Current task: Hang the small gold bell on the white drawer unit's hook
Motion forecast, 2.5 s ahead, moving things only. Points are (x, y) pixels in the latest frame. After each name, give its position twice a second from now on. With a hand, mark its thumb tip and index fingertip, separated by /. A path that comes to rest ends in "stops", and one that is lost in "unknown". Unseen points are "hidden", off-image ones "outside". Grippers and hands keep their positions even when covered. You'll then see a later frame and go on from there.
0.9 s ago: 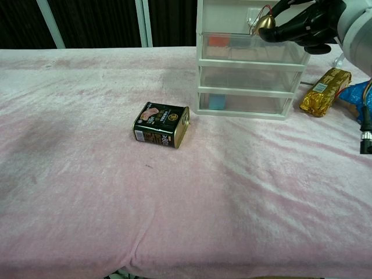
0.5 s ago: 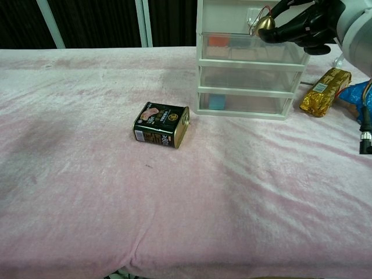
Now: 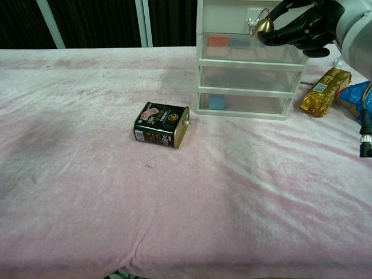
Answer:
small gold bell with red string: (264, 28) (259, 34) (245, 59) (245, 88) (247, 91) (241, 91)
black five-fingered robot hand: (259, 35)/(269, 19) (255, 41)/(263, 24) (242, 65)/(248, 49) (248, 86)/(249, 60) (272, 106)/(282, 52) (327, 121)/(326, 57)

